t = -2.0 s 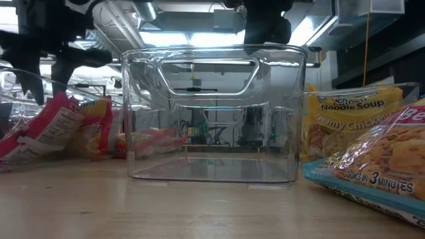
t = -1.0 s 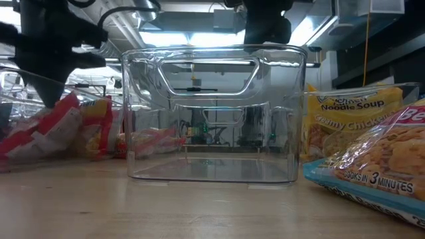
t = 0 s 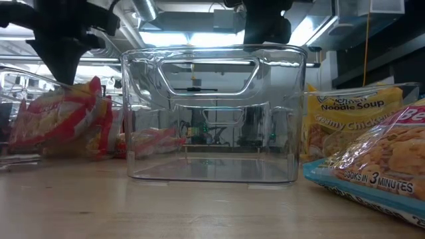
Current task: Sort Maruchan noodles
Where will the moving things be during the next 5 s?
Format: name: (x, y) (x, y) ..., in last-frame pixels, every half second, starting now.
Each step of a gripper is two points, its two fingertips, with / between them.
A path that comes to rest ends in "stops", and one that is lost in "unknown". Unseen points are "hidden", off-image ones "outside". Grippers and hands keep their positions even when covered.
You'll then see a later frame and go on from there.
red beef ramen packet: (56, 116) (55, 125) (51, 127) (49, 131) stops
red beef ramen packet: (159, 143) (159, 143) (159, 143) (159, 143) (159, 143) (159, 143) (159, 143) (159, 143) (153, 131) (141, 111) (104, 74)
robot's left gripper: (67, 89)/(67, 89) (72, 100)/(72, 100) (69, 98)/(66, 99) (65, 96)/(61, 97) (82, 66)/(80, 67) (156, 50)/(157, 50) (152, 105)/(154, 105) (153, 129)/(156, 129) (153, 138)/(156, 138) (144, 112)/(144, 112) (109, 57)/(109, 57)
robot's right gripper: (245, 52)/(246, 53) (246, 52)/(246, 53) (246, 52)/(246, 53) (246, 52)/(246, 54) (243, 55)/(244, 56) (224, 61)/(225, 61) (225, 74)/(226, 75) (214, 69)/(215, 69) stops

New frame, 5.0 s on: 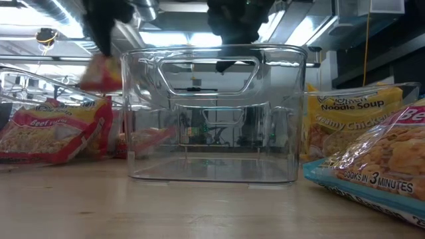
red beef ramen packet: (104, 74) (58, 47) (97, 53) (63, 75) (37, 79) (17, 104) (10, 121) (10, 121) (10, 121) (9, 121) (6, 120)
red beef ramen packet: (142, 143) (142, 143) (142, 143) (142, 143) (142, 143) (142, 143) (142, 143) (142, 143) (142, 143) (142, 143) (138, 135)
robot's left gripper: (109, 57)/(109, 57) (66, 28)/(66, 28) (87, 37)/(87, 37) (77, 63)/(77, 63) (21, 61)/(21, 61) outside (28, 54)/(28, 52) (135, 76)/(136, 76) (138, 123)/(139, 123) (142, 132)/(141, 132) (139, 139)/(138, 139)
robot's right gripper: (217, 69)/(218, 70) (218, 55)/(218, 56) (232, 50)/(233, 51) (232, 49)/(233, 50) (232, 50)/(232, 51) (232, 50)/(232, 51) (230, 52)/(231, 53) (207, 33)/(208, 34) (216, 45)/(217, 46) (216, 56)/(216, 57) (217, 54)/(218, 56)

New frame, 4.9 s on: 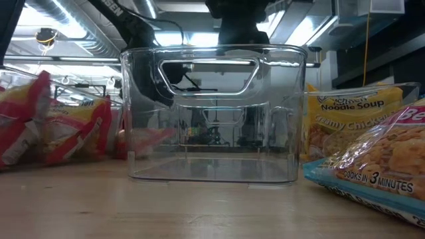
red beef ramen packet: (45, 133) (43, 133) (41, 133) (40, 133) (40, 133) (40, 133) (40, 133) (40, 133) (40, 133) (49, 135) (62, 134)
red beef ramen packet: (7, 120) (5, 120) (3, 120) (2, 119) (2, 119) (2, 119) (3, 120) (4, 121) (5, 123) (22, 124) (46, 125)
red beef ramen packet: (141, 143) (125, 105) (109, 67) (90, 36) (60, 36) (29, 35) (13, 42) (7, 55) (1, 67) (6, 82) (32, 98)
robot's left gripper: (139, 139)/(138, 138) (134, 124)/(134, 124) (133, 50)/(133, 50) outside outside outside outside outside outside outside outside
robot's right gripper: (217, 55)/(218, 56) (217, 55)/(218, 56) (217, 56)/(217, 57) (217, 56)/(218, 57) (217, 56)/(218, 56) (218, 52)/(218, 53) (218, 51)/(219, 52) (222, 50)/(222, 52) (238, 57)/(238, 58) (237, 55)/(237, 56) (233, 53)/(233, 54)

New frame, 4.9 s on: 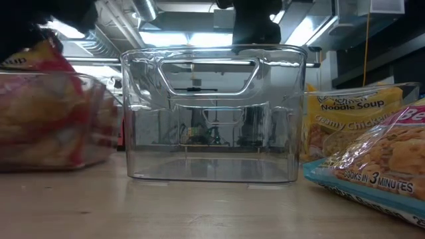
red beef ramen packet: (63, 134) (60, 134) (60, 134) (60, 134) (60, 134) (69, 134) stops
red beef ramen packet: (30, 97) (41, 104) (40, 102) (39, 100) (45, 108) (46, 107) (45, 105) (43, 104) (41, 105) stops
red beef ramen packet: (80, 128) hidden hidden hidden hidden (93, 127) stops
clear plastic bin: (46, 121) (49, 121) (49, 121) (49, 121) (51, 120) (55, 119) stops
robot's left gripper: outside (14, 69)/(14, 69) (8, 61)/(3, 56) (44, 56)/(41, 52) (77, 84)/(77, 84) (81, 92)/(81, 92) (91, 53)/(91, 53) (77, 59)/(75, 55) (89, 64)/(88, 61) (79, 91)/(76, 88) (87, 81)/(85, 78)
robot's right gripper: (233, 53)/(233, 54) (233, 53)/(233, 54) (235, 54)/(236, 55) (230, 51)/(230, 52) (216, 40)/(217, 41) (224, 44)/(225, 45) (233, 51)/(234, 52) (235, 52)/(236, 53) (237, 52)/(237, 54) stops

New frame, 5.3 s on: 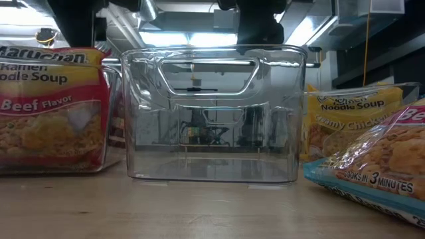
red beef ramen packet: (72, 133) (72, 133) (76, 134) (83, 134) stops
red beef ramen packet: (53, 125) (53, 125) (57, 125) (63, 126) stops
red beef ramen packet: (40, 108) (39, 108) (28, 108) (15, 108) stops
red beef ramen packet: (93, 127) (93, 127) (99, 128) (109, 129) stops
clear plastic bin: (351, 126) (351, 126) (351, 126) (351, 126) (351, 126) (351, 126) (351, 126) (350, 127) (347, 128) (344, 130) (343, 131)
robot's left gripper: (85, 64)/(83, 60) (25, 26)/(17, 16) outside outside outside (96, 1)/outside outside outside outside stops
robot's right gripper: (238, 53)/(239, 54) (241, 54)/(241, 55) (242, 54)/(243, 55) (244, 53)/(244, 54) outside outside outside (391, 85)/(391, 86) (405, 106)/(405, 106) (402, 104)/(402, 104) outside

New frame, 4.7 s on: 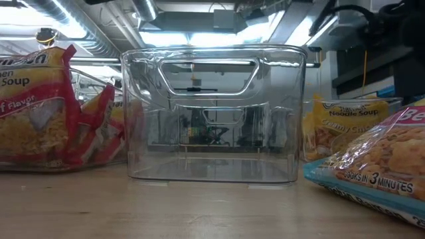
blue-edged ramen packet: hidden hidden hidden hidden hidden hidden hidden hidden (369, 23) (311, 31) (228, 52)
robot's right gripper: outside outside outside outside outside outside outside outside outside outside (262, 47)/(262, 47)

